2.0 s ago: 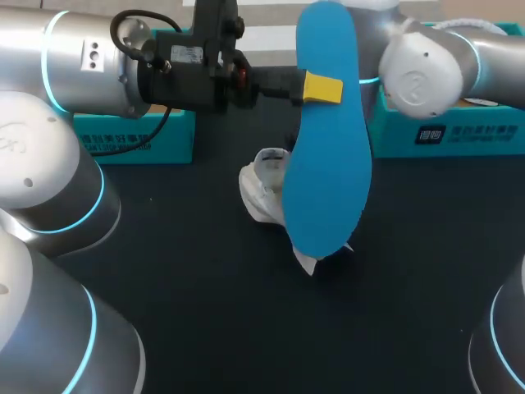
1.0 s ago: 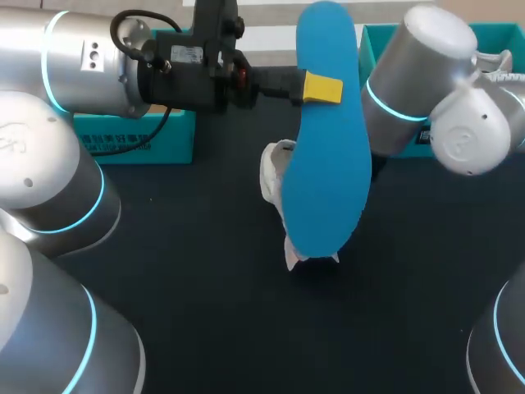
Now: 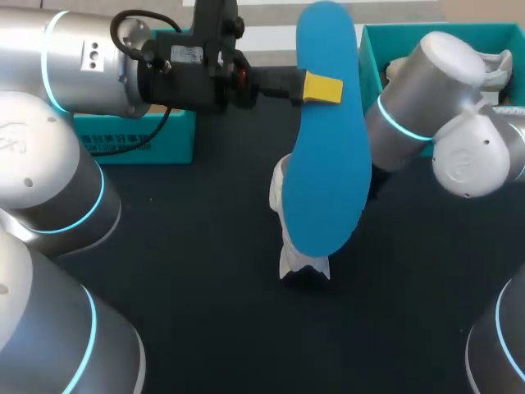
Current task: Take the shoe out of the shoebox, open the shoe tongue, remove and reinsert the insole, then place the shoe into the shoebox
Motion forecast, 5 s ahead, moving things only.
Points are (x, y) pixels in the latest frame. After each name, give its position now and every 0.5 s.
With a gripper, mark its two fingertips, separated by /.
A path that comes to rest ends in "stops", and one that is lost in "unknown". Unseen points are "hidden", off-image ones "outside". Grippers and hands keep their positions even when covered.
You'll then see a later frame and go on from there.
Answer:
blue and black insole: (327, 138) (327, 138) (327, 138) (327, 138) (327, 138) (327, 138) (327, 138) (327, 138) (294, 130) (261, 122) (233, 112)
robot's left gripper: (339, 97)/(340, 96) (339, 97)/(340, 96) (339, 97)/(340, 96) (339, 97)/(340, 96) (339, 97)/(340, 96) (339, 97)/(340, 96) (339, 97)/(340, 96) (339, 97)/(340, 96) (338, 115)/(338, 115) (277, 110)/(277, 111) (251, 106)/(251, 108)
robot's right gripper: (308, 227)/(322, 229) (306, 192)/(334, 211) (316, 159)/(326, 188) (335, 134)/(334, 165) (349, 122)/(349, 155) (348, 122)/(349, 155) (345, 94)/(349, 129) (363, 95)/(365, 134) stops

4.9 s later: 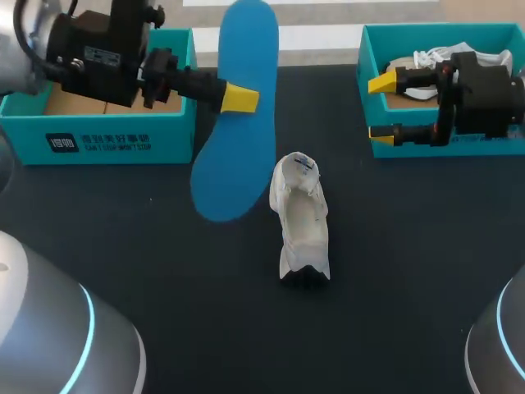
blue and black insole: (240, 117) (208, 90) (200, 74) (200, 96) (204, 95) (214, 103) (241, 109) (280, 109) (308, 114) (313, 120) (313, 125)
robot's left gripper: (255, 104)/(255, 106) (218, 88)/(218, 91) (211, 78)/(211, 82) (204, 105)/(204, 108) (216, 102)/(215, 104) (225, 119)/(224, 120) (249, 132)/(249, 133) (288, 126)/(288, 127) (318, 134)/(318, 136) (320, 143)/(320, 144) (321, 141)/(321, 143)
robot's right gripper: (367, 94)/(368, 134) (367, 94)/(368, 134) (367, 94)/(368, 134) (367, 94)/(368, 134) (367, 94)/(368, 134) (367, 94)/(368, 134) (362, 97)/(363, 138) (338, 99)/(339, 140) (324, 93)/(329, 132) (314, 86)/(320, 119) (319, 106)/(321, 117)

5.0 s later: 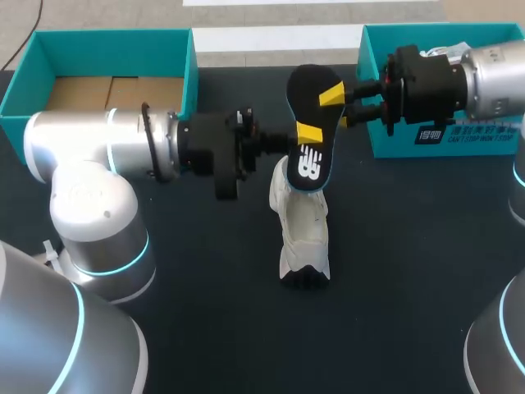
blue and black insole: (313, 125) (315, 128) (318, 131) (321, 135) (317, 144) (313, 150) (310, 138) (307, 131) (307, 130) (313, 129) (316, 132)
robot's left gripper: (321, 141)/(321, 143) (323, 143)/(322, 144) (301, 131)/(295, 154) (275, 110)/(258, 155) (285, 105)/(256, 148) (309, 84)/(269, 124) (319, 87)/(267, 109) (324, 82)/(267, 91) (330, 81)/(272, 86) (334, 73)/(277, 87) (309, 77)/(258, 100)
robot's right gripper: (319, 106)/(321, 117) (319, 112)/(319, 114) (327, 115)/(328, 117) (327, 126)/(328, 128) (324, 134)/(324, 136) (319, 140)/(319, 142) (317, 130)/(317, 132) (311, 121)/(311, 122) (312, 121)/(312, 122) (319, 119)/(319, 120) (323, 120)/(323, 122)

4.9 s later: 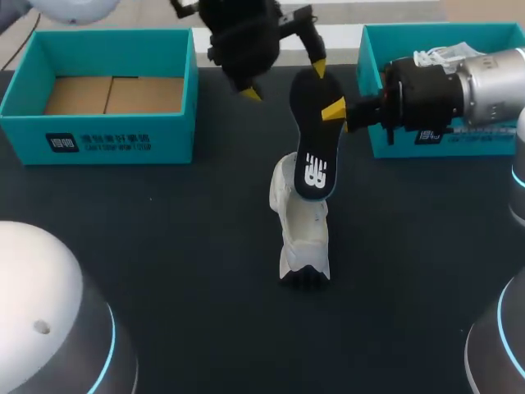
blue and black insole: (316, 131) (319, 132) (322, 132) (322, 129) (313, 135) (303, 141) (295, 140) (292, 135) (291, 135) (286, 145) (283, 151)
robot's left gripper: (316, 77)/(263, 98) (289, 78)/(245, 106) (285, 79)/(250, 113) (275, 88)/(247, 123) (267, 88)/(253, 123) (274, 92)/(267, 120) (292, 98)/(289, 115) (297, 105)/(296, 113) (300, 110)/(299, 113) (296, 121)/(296, 124) (294, 130)/(294, 133)
robot's right gripper: (322, 121)/(322, 123) (326, 121)/(326, 123) (327, 124)/(328, 126) (332, 116)/(332, 118) (322, 128)/(322, 130) (312, 131)/(312, 132) (301, 129)/(301, 131) (298, 126)/(298, 128) (297, 126)/(297, 128) (322, 106)/(321, 132) (349, 112)/(341, 129)

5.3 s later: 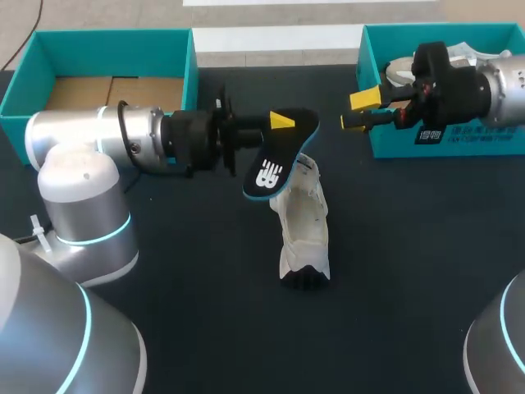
blue and black insole: (283, 151) (271, 143) (264, 134) (262, 130) (262, 130) (268, 136) (267, 153) (265, 167) (268, 173) (279, 178) (291, 185)
robot's left gripper: (294, 129)/(294, 133) (286, 133)/(286, 137) (283, 132)/(283, 136) (283, 133)/(284, 137) (283, 133)/(284, 137) (290, 145)/(290, 148) (287, 163)/(287, 166) (283, 182)/(282, 186) (282, 183)/(281, 187) (289, 188)/(288, 192) (294, 202)/(294, 205)
robot's right gripper: (349, 108)/(341, 125) (348, 118)/(346, 113) (353, 145)/(359, 118) (347, 149)/(362, 112) (347, 150)/(363, 113) (346, 162)/(357, 118) (356, 193)/(359, 145) (360, 231)/(355, 184) (355, 228)/(351, 182) (360, 232)/(355, 186) (356, 235)/(349, 191)

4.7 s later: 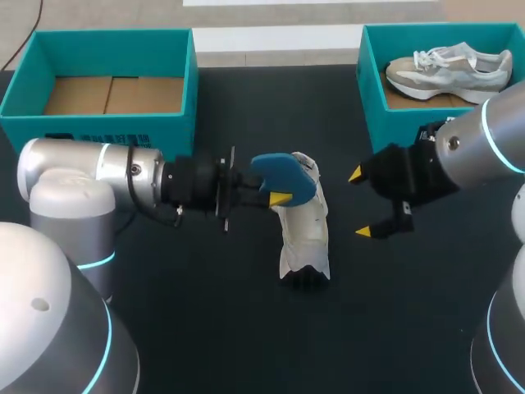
blue and black insole: (285, 181) (294, 188) (301, 195) (311, 205) (311, 212) (311, 215) (311, 216) (311, 216) (310, 218) (308, 219) (305, 219)
robot's left gripper: (291, 195)/(291, 198) (298, 204)/(298, 207) (306, 207)/(305, 210) (314, 214)/(314, 217) (314, 221)/(314, 224) (314, 222)/(313, 225) (312, 224)/(312, 227) (313, 224)/(313, 227) (312, 226)/(312, 229) (309, 229)/(308, 232) (305, 228)/(305, 231)
robot's right gripper: (360, 233)/(353, 188) (355, 236)/(348, 192) (356, 237)/(348, 194) (363, 239)/(356, 197) (361, 247)/(357, 204) (353, 247)/(352, 205) (343, 242)/(342, 201) (339, 240)/(338, 199) stops

